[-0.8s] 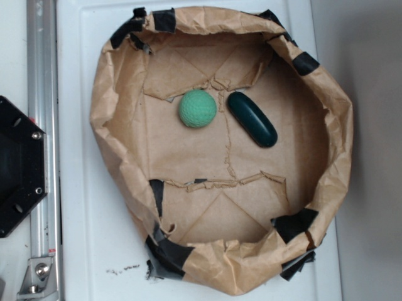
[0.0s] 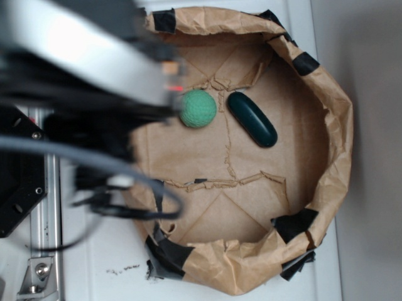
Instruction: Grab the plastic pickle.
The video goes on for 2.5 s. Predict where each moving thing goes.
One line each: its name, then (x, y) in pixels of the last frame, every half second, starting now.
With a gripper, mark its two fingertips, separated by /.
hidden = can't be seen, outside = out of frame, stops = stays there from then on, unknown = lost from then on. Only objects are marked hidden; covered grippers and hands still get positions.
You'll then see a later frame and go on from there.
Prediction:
black robot gripper: (53, 129)/(75, 78) (197, 110)/(241, 76) (231, 127)/(271, 99) (234, 122)/(269, 98) (238, 118)/(267, 98) (241, 114)/(265, 97)

